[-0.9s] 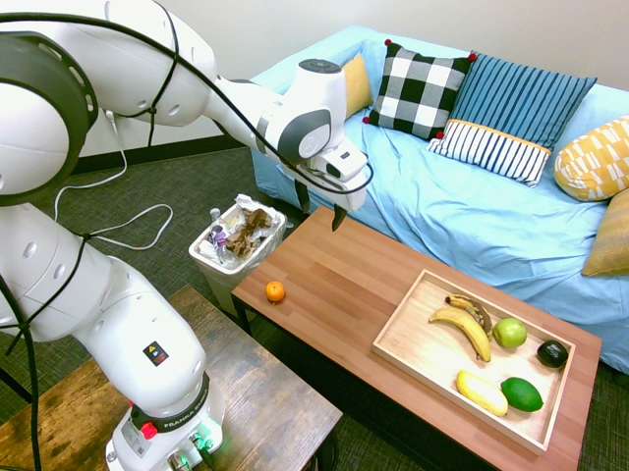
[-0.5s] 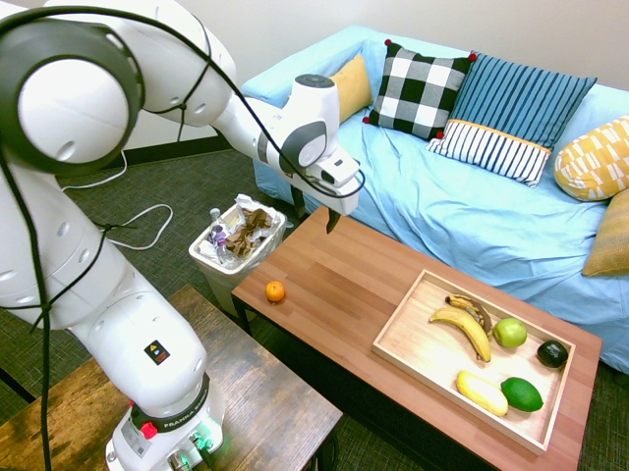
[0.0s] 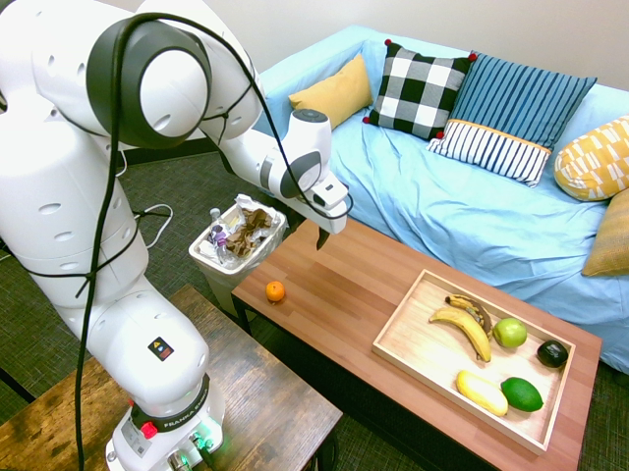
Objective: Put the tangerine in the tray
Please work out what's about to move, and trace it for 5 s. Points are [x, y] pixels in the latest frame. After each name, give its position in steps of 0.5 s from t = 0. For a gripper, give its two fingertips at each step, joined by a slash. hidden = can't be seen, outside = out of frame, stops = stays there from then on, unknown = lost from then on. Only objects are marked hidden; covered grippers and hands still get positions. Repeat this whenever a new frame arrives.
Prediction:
small orange tangerine: [275, 291] [275, 291] [275, 291] [275, 291] [275, 291] [278, 288] [291, 276] [360, 245] [435, 270] [437, 304] [433, 322]
gripper: [320, 246]/[297, 230] [315, 264]/[293, 248] [302, 283]/[281, 268] [291, 290]/[270, 276] [288, 296]/[268, 281] [284, 294]/[267, 281] [292, 282]/[283, 275] [368, 249]/[359, 239] [446, 279]/[437, 267] [450, 310]/[442, 298] [434, 335]/[427, 323]

